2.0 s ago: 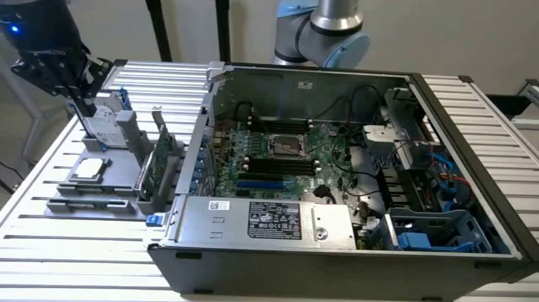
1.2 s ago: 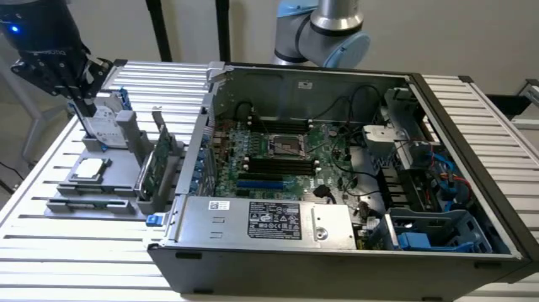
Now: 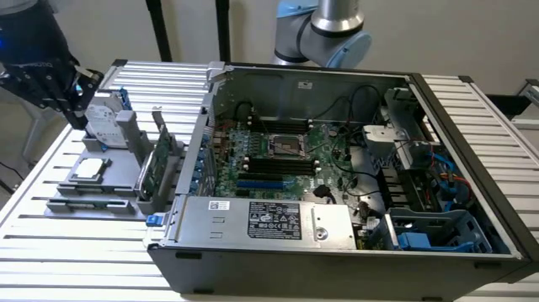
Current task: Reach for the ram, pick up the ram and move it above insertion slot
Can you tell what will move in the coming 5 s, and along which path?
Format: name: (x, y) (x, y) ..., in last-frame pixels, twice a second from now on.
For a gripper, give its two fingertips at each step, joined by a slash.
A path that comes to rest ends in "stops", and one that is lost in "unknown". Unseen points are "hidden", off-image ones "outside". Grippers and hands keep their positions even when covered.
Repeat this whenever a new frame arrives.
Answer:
gripper: (84, 126)/(84, 126) (77, 135)/(77, 135) (73, 138)/(73, 138) (72, 138)/(72, 138) (72, 139)/(71, 139) (72, 141)/(71, 141) (72, 142)/(72, 143) (73, 144)/(72, 144) (73, 146)/(73, 146) stops

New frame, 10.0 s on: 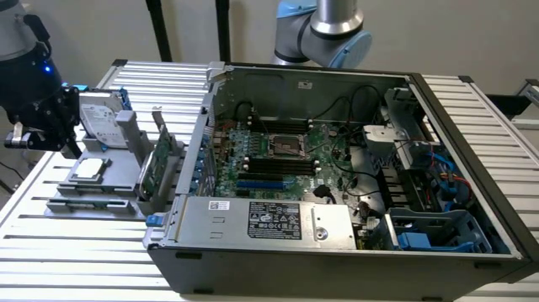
gripper: (76, 157)/(75, 158) (75, 158)/(75, 158) (76, 156)/(73, 161) (78, 153)/(70, 166) (76, 158)/(68, 172) (76, 165)/(68, 179) (78, 170)/(70, 184) (80, 174)/(73, 188) (82, 178)/(75, 192) (84, 182)/(77, 196) (84, 188)/(78, 203)

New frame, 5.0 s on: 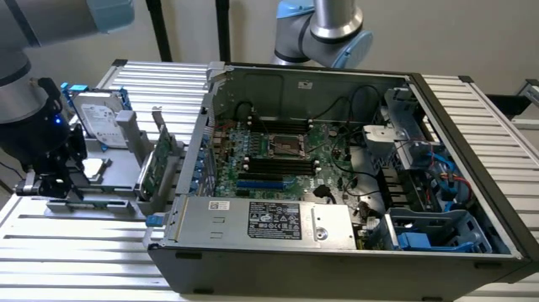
gripper: (84, 188)/(78, 203) (86, 191)/(81, 205) (90, 192)/(84, 206) (90, 195)/(84, 208) (92, 197)/(85, 211) (94, 199)/(88, 213) (96, 200)/(90, 213) (97, 199)/(90, 212) (97, 199)/(91, 212) (95, 204)/(93, 208) (94, 205)/(93, 207)

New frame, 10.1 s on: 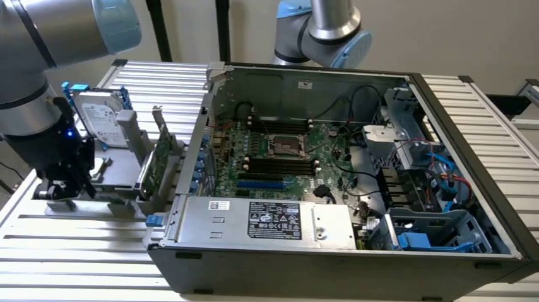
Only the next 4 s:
green RAM stick: (85, 197) (80, 190) (76, 182) (73, 173) (75, 164) (76, 154) (77, 143) (80, 133) (91, 127)
gripper: (89, 198)/(89, 199) (84, 191)/(84, 192) (80, 182)/(79, 184) (79, 174)/(78, 175) (83, 165)/(82, 166) (86, 154)/(85, 156) (89, 143)/(88, 144) (95, 132)/(94, 134) (105, 125)/(105, 127)

